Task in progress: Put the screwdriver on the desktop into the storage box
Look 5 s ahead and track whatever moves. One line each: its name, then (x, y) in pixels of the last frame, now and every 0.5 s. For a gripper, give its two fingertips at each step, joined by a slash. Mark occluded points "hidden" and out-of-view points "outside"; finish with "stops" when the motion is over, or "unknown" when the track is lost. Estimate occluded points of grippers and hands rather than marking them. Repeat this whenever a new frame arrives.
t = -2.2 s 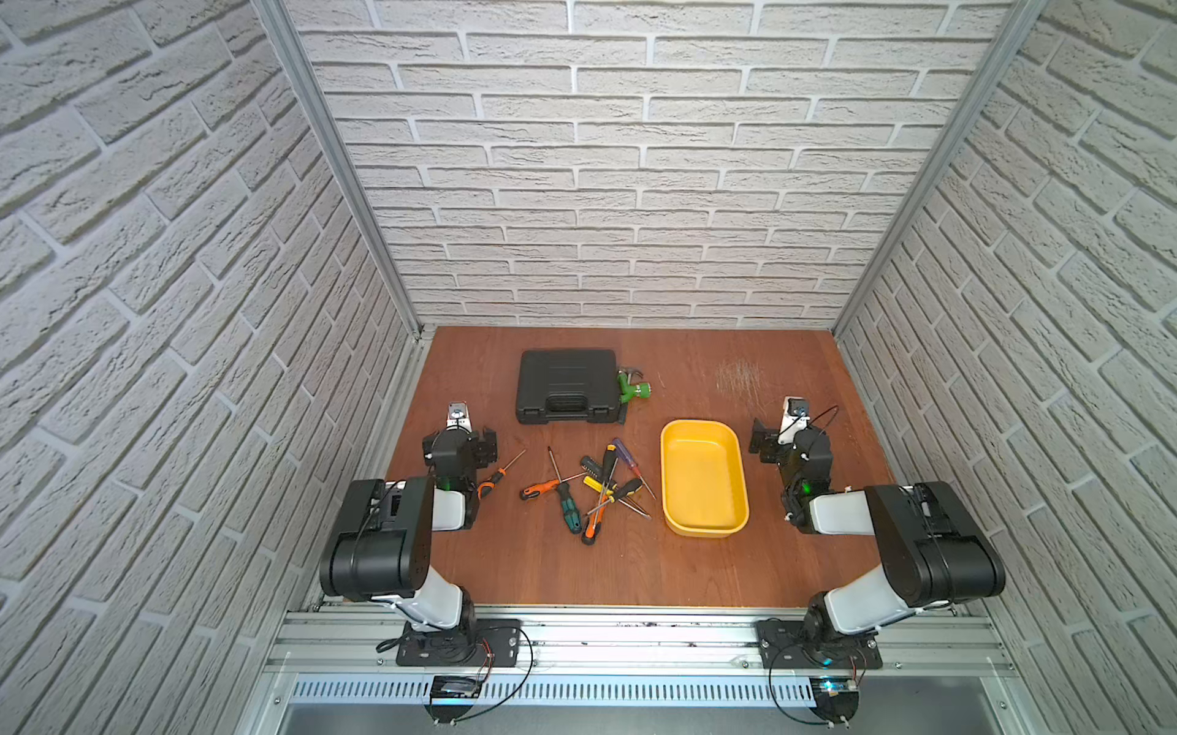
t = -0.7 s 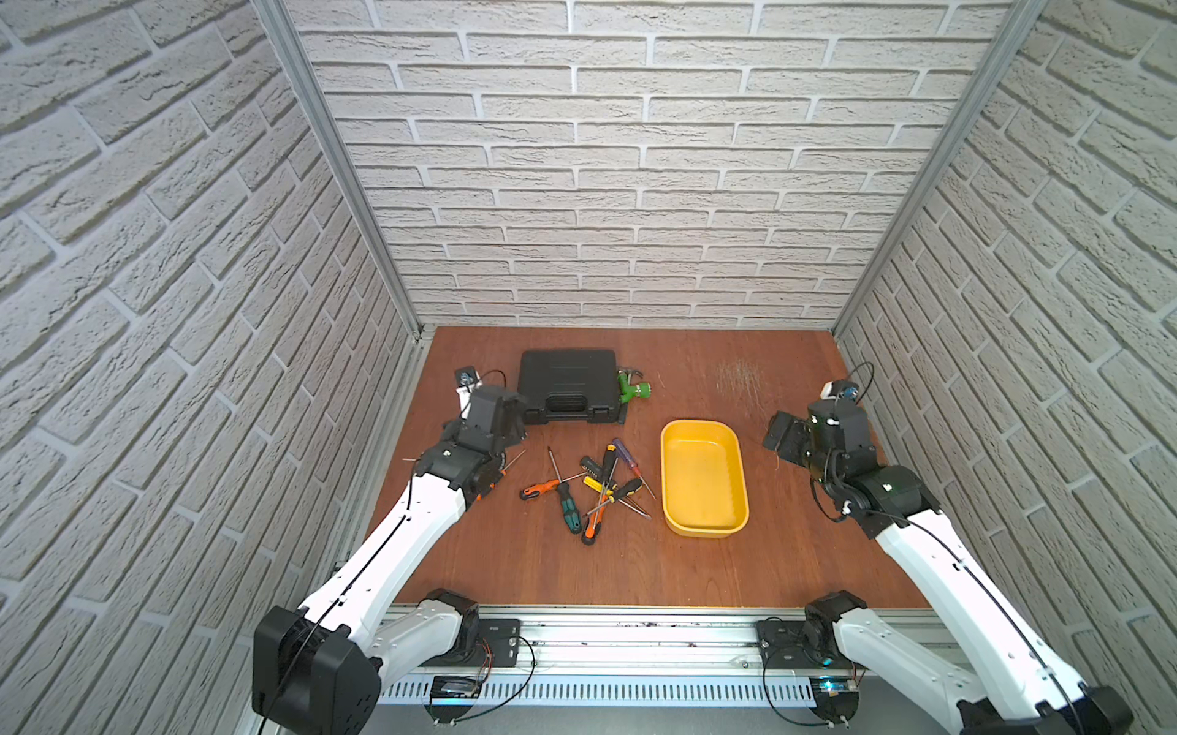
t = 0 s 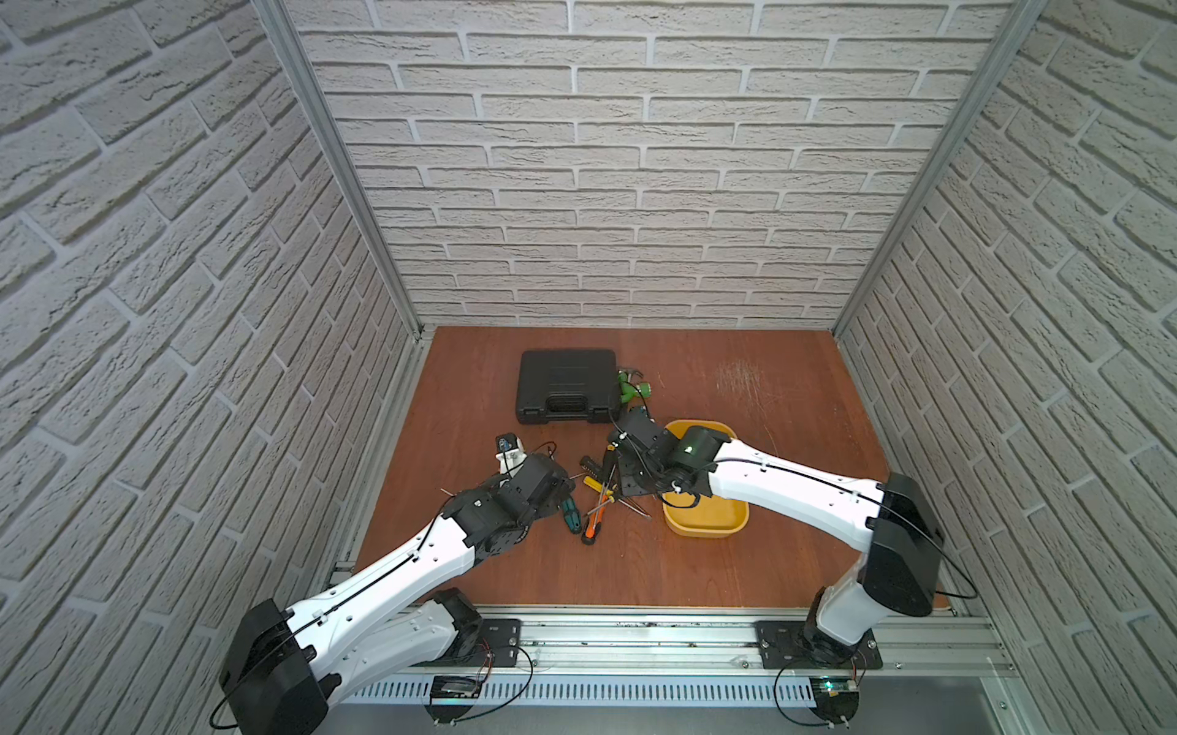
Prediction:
black-handled screwdriver: (605, 476) (605, 476) (605, 476) (606, 476) (609, 473) (655, 469) (717, 465) (710, 469) (686, 480) stops
black and yellow screwdriver: (616, 496) (616, 496) (616, 496) (625, 504) (636, 513) stops
robot's left gripper: (518, 493)/(547, 484) (516, 507)/(543, 496) (518, 508)/(543, 496) (517, 509)/(543, 497) (517, 508)/(543, 496) (521, 494)/(547, 483) (532, 489)/(558, 479) (535, 488)/(562, 478) (539, 486)/(569, 476) (574, 488)/(597, 484) (594, 501)/(618, 503)
robot's right gripper: (618, 478)/(643, 475) (597, 467)/(613, 466) (599, 472)/(612, 471) (592, 469)/(605, 467) (593, 465)/(603, 463) (640, 409)/(651, 409) (709, 442)/(720, 442) (702, 450)/(716, 450) (706, 427)/(729, 430) (714, 443)/(735, 446) (715, 445)/(737, 448)

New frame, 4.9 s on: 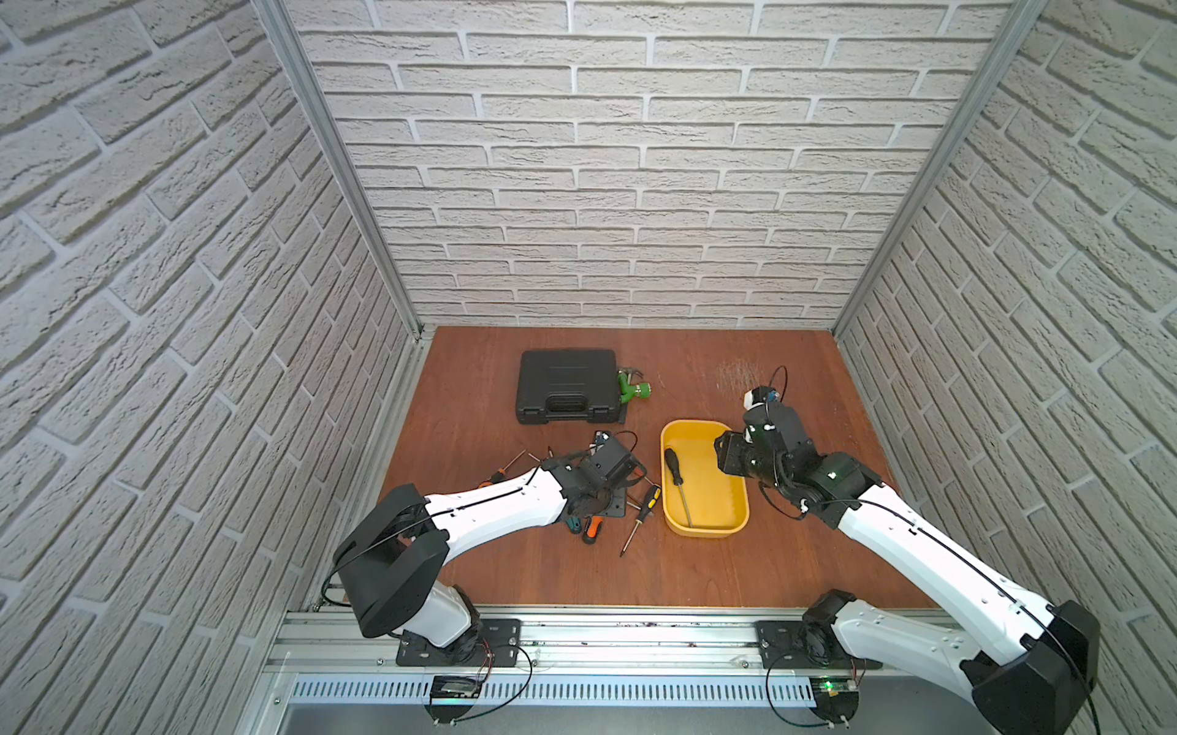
large orange screwdriver: (600, 505) (600, 505) (600, 505) (600, 505) (600, 502) (612, 474) (654, 451) (691, 455) (698, 469) (701, 484) (701, 490)
robot's left gripper: (598, 497)/(621, 499) (589, 508)/(612, 511) (590, 512)/(608, 514) (591, 513)/(605, 515) (590, 506)/(601, 507) (605, 475)/(616, 475) (662, 436)/(672, 435) (696, 458)/(706, 458) (698, 476)/(707, 474) (699, 489)/(709, 487) (696, 483)/(719, 479)
robot's right gripper: (715, 443)/(736, 447) (717, 448)/(738, 451) (717, 448)/(738, 451) (717, 448)/(738, 451) (717, 447)/(739, 451) (734, 443)/(757, 447) (764, 446)/(785, 453) (776, 445)/(798, 454) stops

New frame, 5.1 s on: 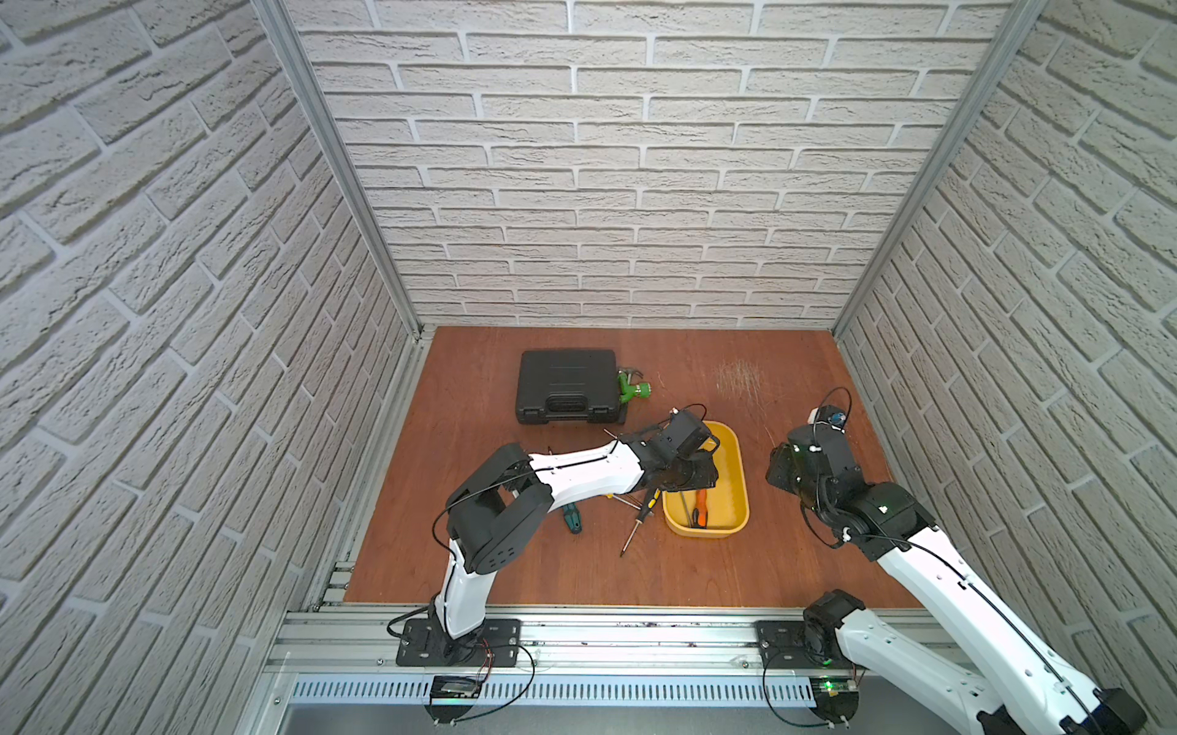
black and yellow screwdriver: (642, 516) (642, 516) (642, 516) (642, 516) (642, 516) (642, 516) (642, 516) (641, 516) (640, 514) (639, 513) (634, 488)
robot's left gripper: (696, 480)/(720, 477) (673, 434)/(699, 436) (582, 461)/(610, 462) (604, 496)/(626, 500) (627, 508)/(646, 515) (626, 514)/(644, 520) (630, 515)/(647, 521) (633, 517)/(647, 522) (635, 518)/(646, 522) (636, 518)/(644, 520) (633, 491)/(641, 494)
robot's right gripper: (773, 452)/(794, 461) (764, 450)/(785, 458) (750, 448)/(770, 456) stops

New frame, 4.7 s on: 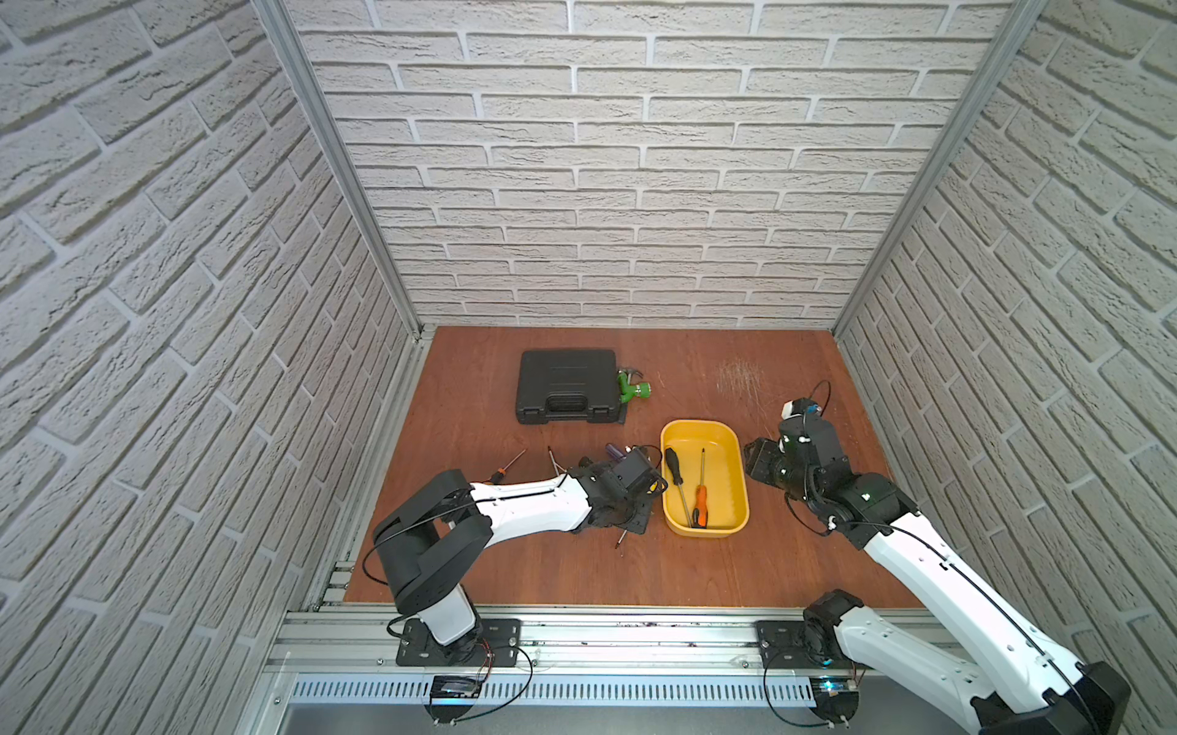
black and yellow screwdriver: (638, 511) (631, 472) (661, 443) (690, 438) (701, 448) (699, 457) (702, 466) (711, 475) stops
robot's left gripper: (634, 512)/(642, 515) (628, 474)/(636, 475) (656, 436)/(663, 436) (699, 448)/(706, 447) (701, 454)/(708, 453) (698, 462)/(705, 461) (694, 464)/(711, 460) (679, 435)/(697, 435) (565, 444)/(585, 442) (543, 470)/(562, 464) (543, 478)/(562, 472)
robot's right gripper: (746, 448)/(766, 455) (745, 448)/(765, 456) (749, 447)/(768, 454) (751, 444)/(771, 452) (752, 444)/(771, 452) (754, 444)/(773, 452) (754, 444)/(774, 453) (751, 445)/(771, 454) (711, 450)/(729, 455) (624, 462)/(646, 460) (605, 454)/(625, 450)

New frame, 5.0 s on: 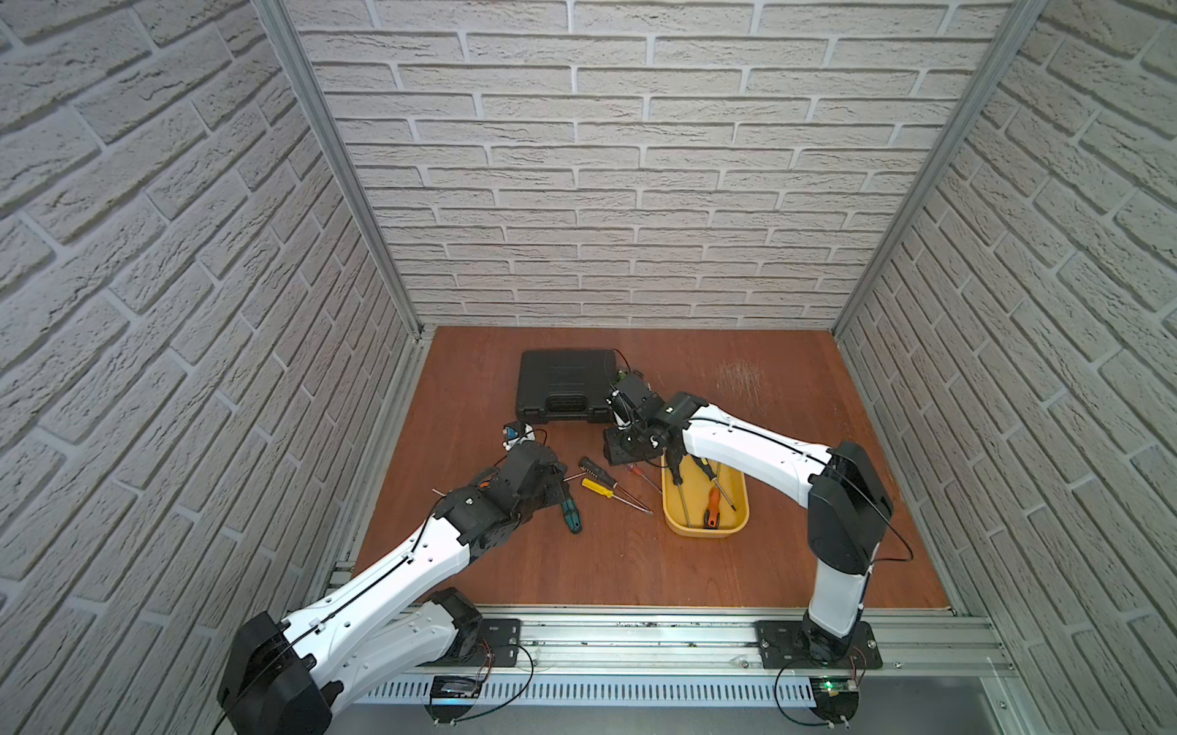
blue and red screwdriver: (633, 467) (633, 467) (633, 467) (633, 467) (633, 467) (633, 467) (636, 464) (644, 442) (681, 445) (697, 454) (696, 463)
robot's right gripper: (605, 454)/(625, 450) (609, 462)/(629, 458) (616, 465)/(634, 461) (617, 470)/(633, 466) (619, 473)/(632, 471) (621, 472)/(630, 471) (623, 478)/(632, 476) (634, 444)/(644, 443) (677, 442)/(687, 442) (693, 450)/(703, 451) (691, 462)/(701, 463)

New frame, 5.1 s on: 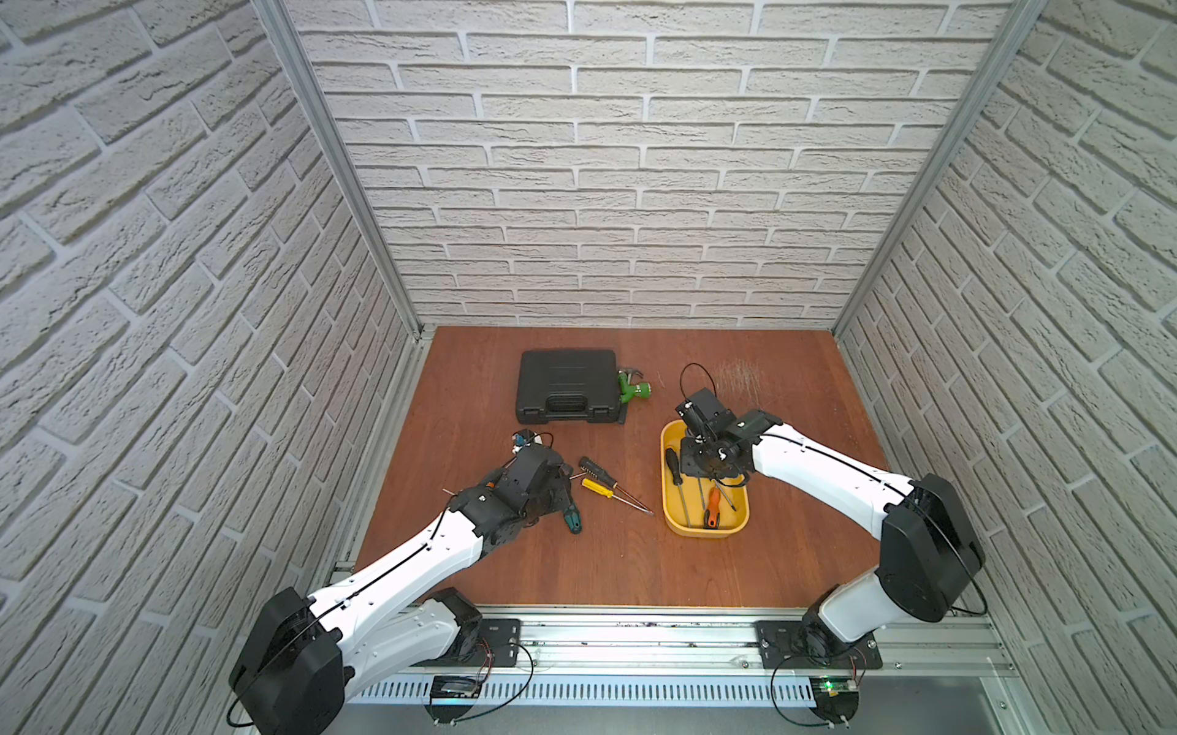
teal-handled screwdriver: (565, 496) (565, 496) (565, 496) (565, 496) (565, 496) (565, 496) (565, 496) (565, 496) (565, 498) (567, 492) (568, 472)
robot's left gripper: (551, 489)/(569, 483) (551, 489)/(569, 483) (551, 490)/(569, 483) (551, 490)/(570, 483) (558, 502)/(578, 496) (565, 505)/(586, 499) (559, 514)/(579, 508) (561, 515)/(577, 510) (563, 515)/(579, 511) (562, 513)/(578, 509) (560, 486)/(577, 482)
robot's right gripper: (690, 465)/(700, 465) (688, 467)/(697, 468) (687, 467)/(698, 468) (685, 462)/(701, 464) (698, 440)/(714, 443) (701, 440)/(716, 443) stops

